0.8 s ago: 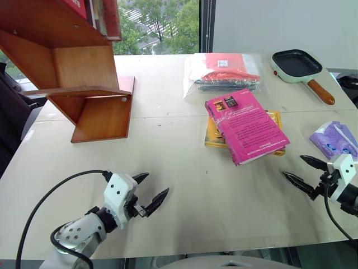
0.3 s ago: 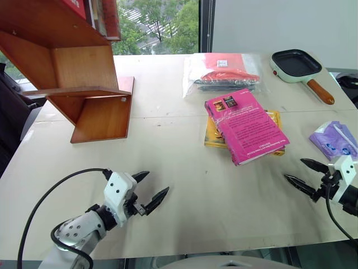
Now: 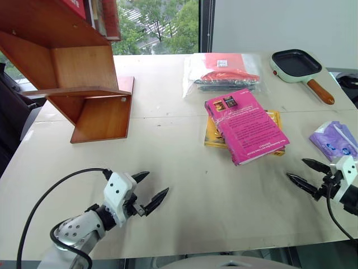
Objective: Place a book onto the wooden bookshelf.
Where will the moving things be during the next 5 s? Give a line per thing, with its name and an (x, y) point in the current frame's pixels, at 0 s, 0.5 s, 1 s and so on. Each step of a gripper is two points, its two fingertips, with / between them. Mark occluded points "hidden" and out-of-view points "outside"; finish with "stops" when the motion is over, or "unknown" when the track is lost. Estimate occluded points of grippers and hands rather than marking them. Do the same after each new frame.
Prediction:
pink hardcover book: (245, 126) (245, 126) (240, 127) (230, 132) (234, 133) (236, 133) (236, 131) (232, 124) (228, 116) (222, 92) (192, 64)
yellow book: (244, 132) (244, 132) (244, 132) (244, 132) (244, 132) (244, 132) (245, 132) (248, 131) (250, 131) (249, 123) (247, 116)
left gripper: (150, 172)/(169, 188) (148, 155)/(163, 178) (152, 149)/(165, 176) (154, 147)/(166, 177) (162, 151)/(177, 165) (191, 150)/(198, 147) (211, 149)/(214, 136) (211, 143)/(214, 134) (211, 137)/(214, 132) (193, 116)/(194, 108) (153, 85)/(151, 72)
right gripper: (302, 159)/(286, 173) (310, 126)/(308, 128) (278, 120)/(277, 123) (253, 117)/(253, 122) (258, 114)/(257, 122) (279, 137)/(277, 162) (295, 148)/(290, 183) (296, 140)/(290, 173) (298, 132)/(289, 163) (285, 116)/(278, 143) (270, 94)/(268, 120)

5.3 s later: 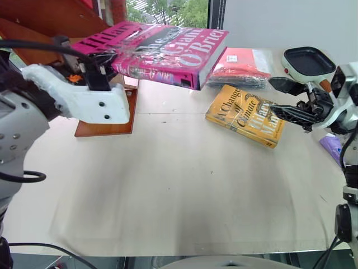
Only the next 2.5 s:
pink hardcover book: (154, 54) (124, 59) (100, 77) (73, 77) (68, 78) (67, 78)
left gripper: (120, 67)/(117, 54) (88, 75)/(84, 63) (64, 91)/(62, 81) (26, 87)/(23, 76) (15, 91)/(10, 77) outside
right gripper: (268, 80)/(270, 107) (265, 68)/(272, 94) (257, 71)/(261, 95) (256, 77)/(255, 101) (261, 79)/(259, 103) (272, 103)/(267, 125)

